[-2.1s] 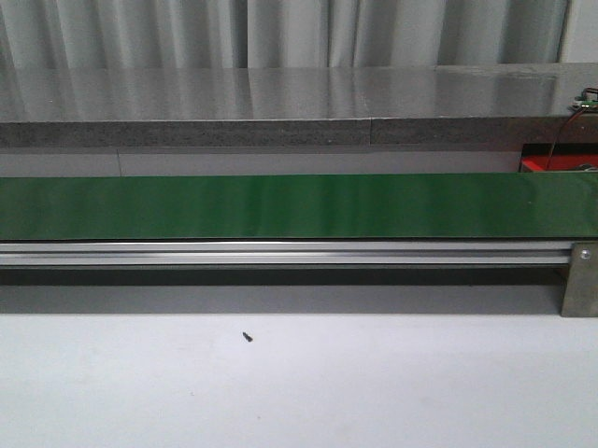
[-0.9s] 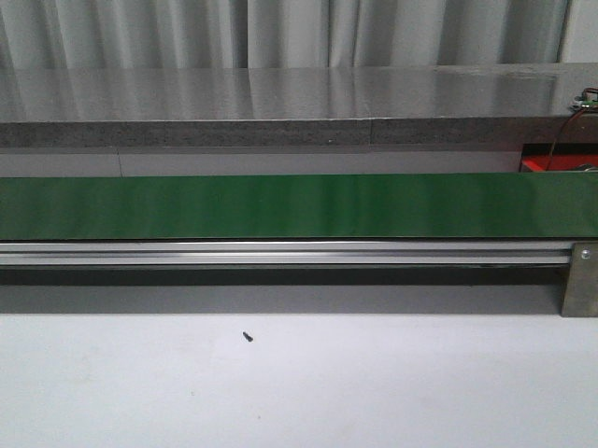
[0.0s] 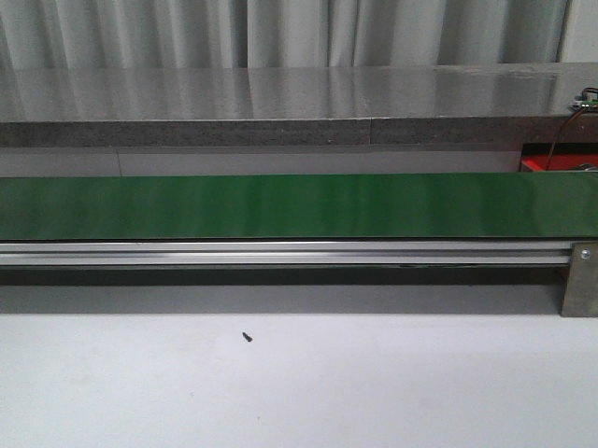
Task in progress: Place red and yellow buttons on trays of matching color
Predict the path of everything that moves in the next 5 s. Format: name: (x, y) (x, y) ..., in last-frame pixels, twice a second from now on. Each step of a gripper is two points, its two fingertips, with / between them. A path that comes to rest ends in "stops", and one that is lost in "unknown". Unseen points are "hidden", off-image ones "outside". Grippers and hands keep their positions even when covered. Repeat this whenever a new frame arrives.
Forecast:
red push button: hidden hidden hidden hidden (11, 174) (36, 173) (74, 173) (115, 172) (155, 171) (195, 171) (235, 171)

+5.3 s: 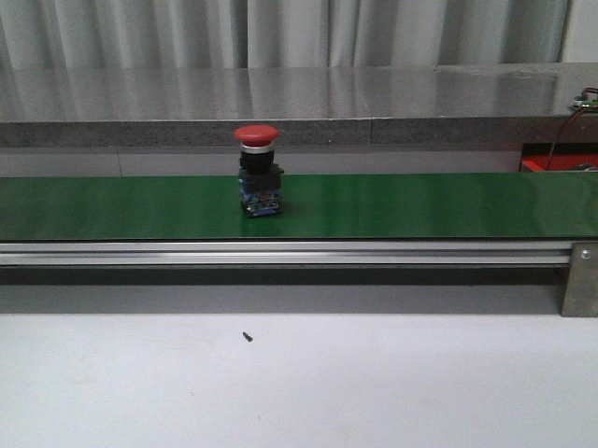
red push button: (259, 171) (299, 171) (341, 170) (383, 169) (422, 169) (461, 168) (503, 168) (545, 168) hidden hidden hidden
red push button: hidden hidden (2, 185) (19, 179) (48, 175) (85, 175) (125, 174) (166, 174) (206, 174) (245, 174) (285, 173)
robot's right gripper: outside outside outside outside outside outside outside (542, 126)/outside (548, 154)/(583, 153) outside outside

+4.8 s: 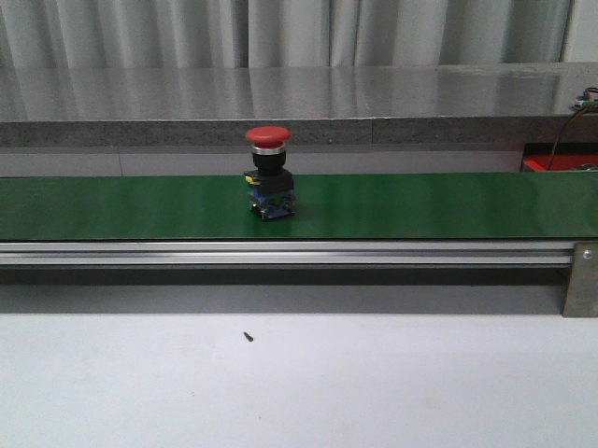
red push button: (270, 173) (308, 173) (347, 172) (386, 171) (425, 171) (465, 171) (500, 160) (518, 144) hidden hidden hidden
robot's right gripper: outside outside outside outside (487, 125)/(538, 123) (471, 148)/(522, 148) (478, 160)/(506, 160) (571, 61)/outside (594, 103)/outside (585, 157)/outside (588, 157)/outside

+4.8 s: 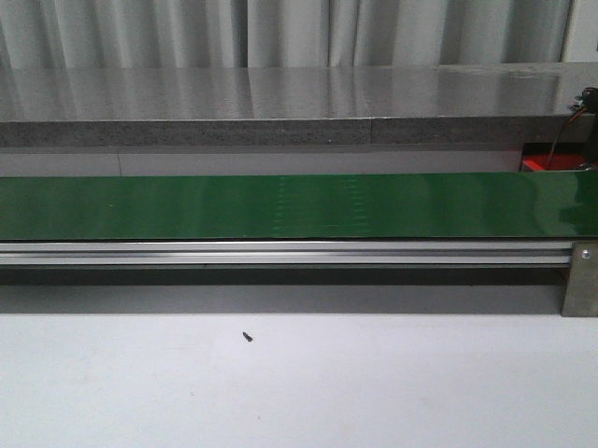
robot's right gripper: (593, 158)/outside (596, 93)/outside outside outside outside outside outside stops

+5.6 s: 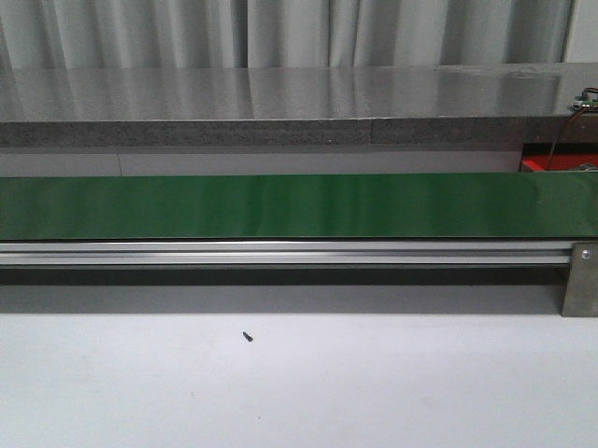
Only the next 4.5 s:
yellow push button: hidden hidden hidden hidden hidden hidden hidden hidden (18, 168) (41, 167)

